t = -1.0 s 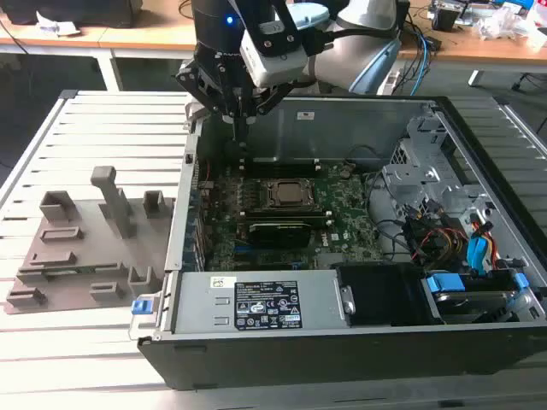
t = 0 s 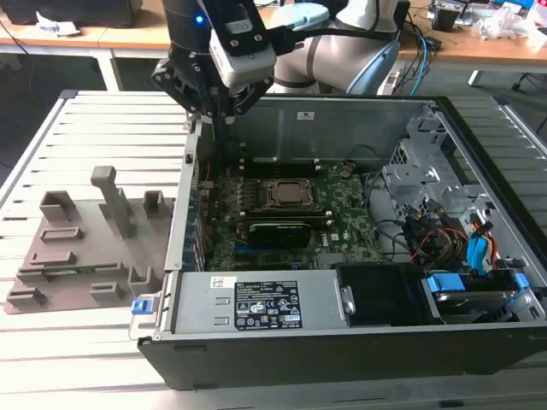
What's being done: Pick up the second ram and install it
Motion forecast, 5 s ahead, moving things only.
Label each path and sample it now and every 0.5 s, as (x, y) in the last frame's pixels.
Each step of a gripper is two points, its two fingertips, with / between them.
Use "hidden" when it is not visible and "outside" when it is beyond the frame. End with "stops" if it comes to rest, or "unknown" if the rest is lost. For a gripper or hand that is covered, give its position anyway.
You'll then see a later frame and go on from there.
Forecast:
gripper: (218, 151)/(217, 151) (209, 151)/(209, 151) (195, 152)/(195, 152) (185, 153)/(184, 152) (177, 153)/(177, 153) (167, 153)/(167, 153) (158, 153)/(158, 153) (151, 153)/(150, 153) (136, 153)/(135, 153) (124, 154)/(124, 154) (113, 154)/(112, 154)

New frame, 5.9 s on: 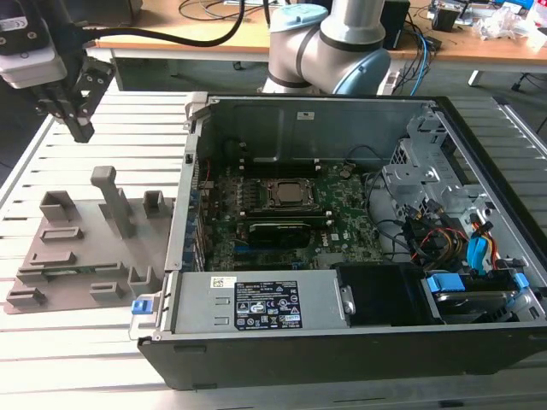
gripper: (90, 155)/(90, 155) (78, 155)/(78, 155) (67, 156)/(66, 156) (57, 156)/(56, 156) (43, 157)/(43, 157) (34, 157)/(34, 157) (22, 158)/(22, 158) (21, 162)/(20, 162) (36, 170)/(35, 170) stops

